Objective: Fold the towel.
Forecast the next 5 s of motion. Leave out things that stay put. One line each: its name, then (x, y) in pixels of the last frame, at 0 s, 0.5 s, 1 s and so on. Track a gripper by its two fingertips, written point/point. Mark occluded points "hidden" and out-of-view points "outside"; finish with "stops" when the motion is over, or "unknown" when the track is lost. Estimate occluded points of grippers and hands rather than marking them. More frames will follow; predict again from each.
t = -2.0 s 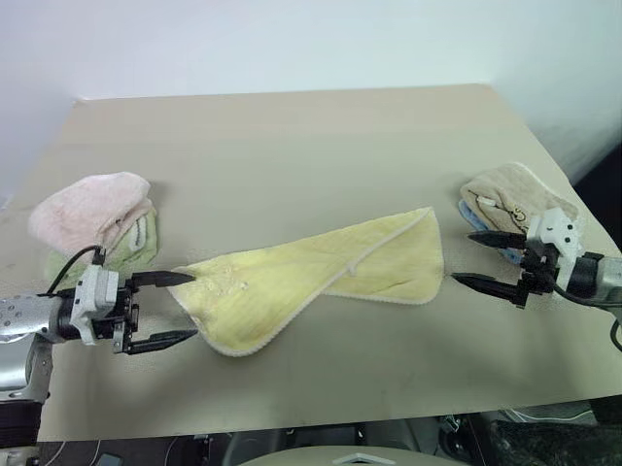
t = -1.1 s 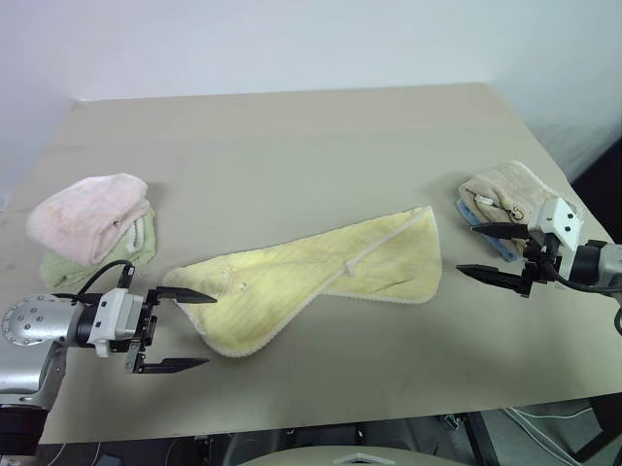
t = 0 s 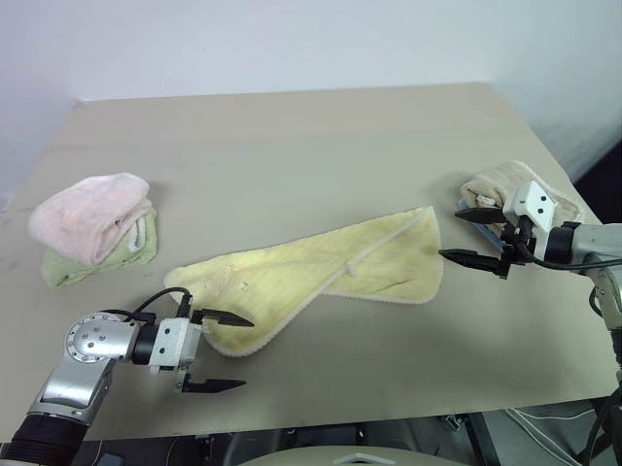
yellow towel: (306, 274) (306, 274) (311, 271) (321, 266) (321, 262) (317, 254) (313, 243) (309, 233) (330, 150) (324, 140) (318, 191)
left gripper: (255, 325)/(247, 382) (256, 338)/(253, 365) (245, 321)/(247, 328) (208, 269)/(212, 276) (184, 266)/(189, 273) (188, 245)/(193, 251) (193, 219)/(198, 225) (197, 194)/(202, 199) (204, 91)/(209, 94) (186, 87)/(192, 90) (186, 182)/(192, 187)
right gripper: (454, 215)/(437, 252) (453, 209)/(436, 247) (456, 200)/(437, 237) (436, 192)/(418, 226) (424, 179)/(405, 212) (425, 174)/(410, 199) (430, 172)/(420, 187) (434, 170)/(431, 175) (480, 91)/(476, 95) (480, 84)/(475, 88) (476, 164)/(470, 169)

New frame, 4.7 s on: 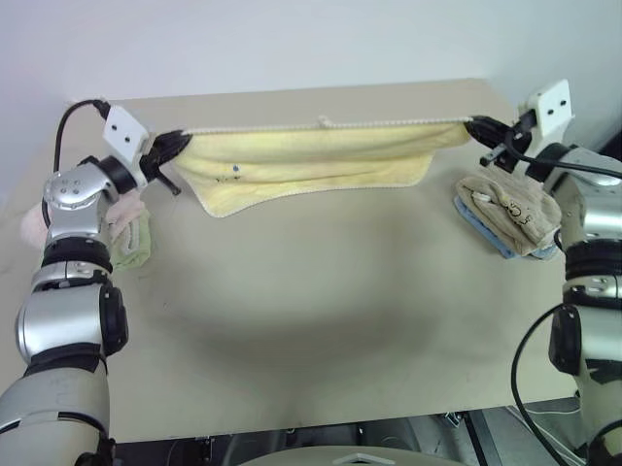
yellow towel: (317, 161) (319, 211) (318, 254) (313, 271) (308, 263) (307, 258) stops
left gripper: (186, 131)/(192, 135) (186, 217)/(192, 221) (176, 286)/(183, 292) (170, 296)/(177, 303) (184, 261)/(191, 267) (187, 244)/(193, 248) (180, 228)/(191, 243) (173, 208)/(191, 249) (187, 221)/(202, 266) (201, 234)/(213, 282) (210, 239)/(221, 288)
right gripper: (470, 118)/(465, 123) (479, 194)/(473, 199) (487, 251)/(481, 257) (473, 248)/(469, 255) (445, 212)/(439, 218) (434, 206)/(429, 211) (444, 197)/(432, 210) (475, 195)/(449, 220) (459, 220)/(442, 230) (444, 244)/(435, 241) (429, 248)/(423, 238)

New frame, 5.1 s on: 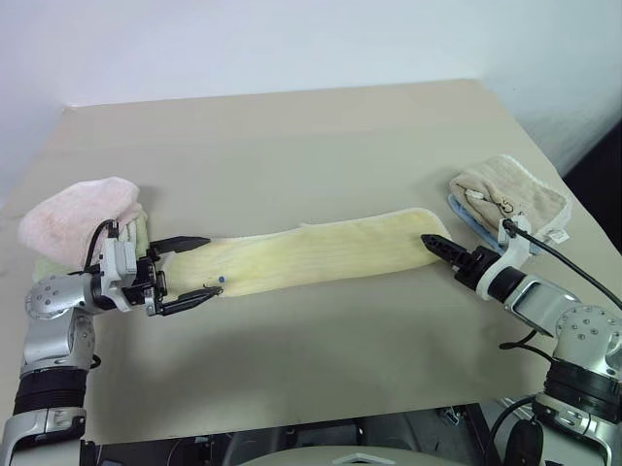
yellow towel: (307, 255) (305, 254) (298, 252) (283, 255) (272, 258) stops
left gripper: (211, 240)/(223, 288) (211, 239)/(224, 287) (209, 236)/(223, 284) (209, 236)/(223, 282) (209, 235)/(223, 282) (211, 233)/(225, 281) (220, 230)/(233, 276) (245, 230)/(253, 259) (302, 229)/(304, 233) (329, 233)/(331, 236) (315, 252)/(316, 255)
right gripper: (427, 246)/(421, 236) (416, 242)/(412, 235) (397, 231)/(393, 227) (353, 242)/(350, 239) (322, 257)/(319, 255) (320, 253)/(308, 265) (337, 239)/(321, 260) (364, 231)/(357, 242) (362, 227)/(360, 231) (347, 222)/(345, 225) (342, 235)/(340, 237)

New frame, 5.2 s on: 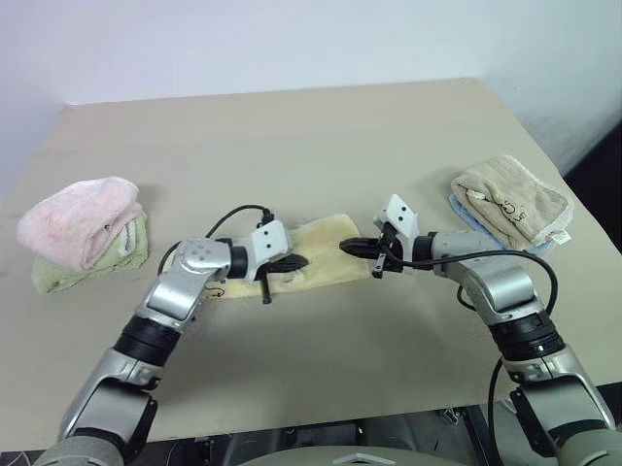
left gripper: (307, 259)/(309, 263) (288, 262)/(290, 266) (296, 259)/(298, 262) (310, 266)/(312, 269) (278, 264)/(282, 268) (224, 267)/(233, 271) (171, 269)/(184, 275) (174, 281)/(186, 280) (193, 285)/(200, 278) (202, 275)/(207, 265) (202, 257)/(205, 251)
right gripper: (341, 243)/(339, 246) (338, 250)/(336, 253) (330, 238)/(328, 240) (322, 226)/(320, 229) (326, 229)/(324, 232) (339, 238)/(337, 242) (351, 248)/(349, 251) (356, 251)/(354, 255) stops

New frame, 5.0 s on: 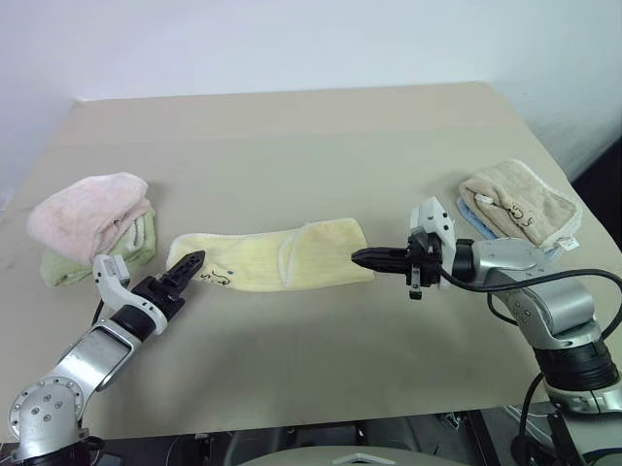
yellow towel: (272, 257) (277, 255) (308, 248) (324, 243) (325, 251) stops
left gripper: (202, 257)/(205, 251) (202, 253)/(205, 249) (273, 234)/(277, 231) (337, 230)/(341, 228) (342, 250)/(349, 253) (329, 221)/(348, 244) (286, 223)/(292, 232) (309, 217)/(311, 219) (325, 229)/(327, 232) (328, 237)/(331, 240) (323, 234)/(326, 237)
right gripper: (353, 254)/(351, 258) (354, 254)/(352, 258) (361, 251)/(359, 255) (368, 251)/(366, 255) (369, 255)/(367, 258) (372, 256)/(370, 260) (383, 236)/(381, 240) (344, 207)/(342, 211) (334, 232)/(332, 235) (335, 251)/(333, 254) (334, 240)/(332, 243)

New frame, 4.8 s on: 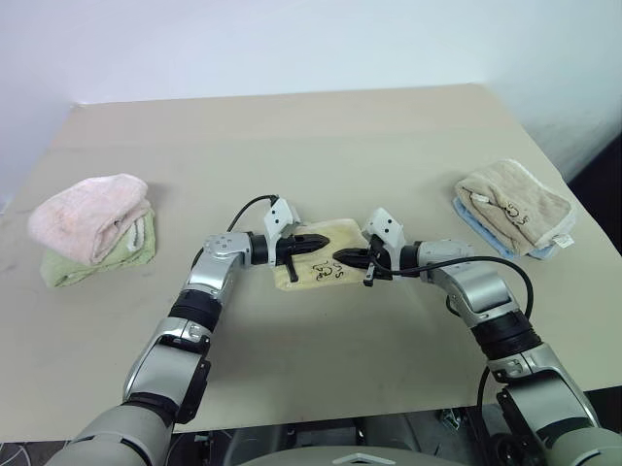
yellow towel: (324, 254) (321, 254) (319, 256) (319, 256) (318, 255) (318, 254) (316, 254) (314, 255) (309, 256) (324, 228) (362, 185)
left gripper: (328, 238)/(330, 241) (316, 229)/(318, 232) (313, 262)/(315, 265) (313, 261)/(315, 263) (276, 247)/(280, 257) (243, 243)/(251, 271) (230, 244)/(243, 283) (228, 248)/(242, 286) (228, 250)/(243, 287) (230, 246)/(246, 284) (233, 245)/(250, 282)
right gripper: (334, 253)/(332, 256) (333, 216)/(331, 219) (330, 223)/(328, 226) (327, 218)/(325, 221) (357, 228)/(351, 238) (378, 231)/(364, 242) (369, 229)/(351, 236) (345, 232)/(327, 235) (327, 235)/(315, 236) (339, 210)/(334, 208) (383, 171)/(379, 167)

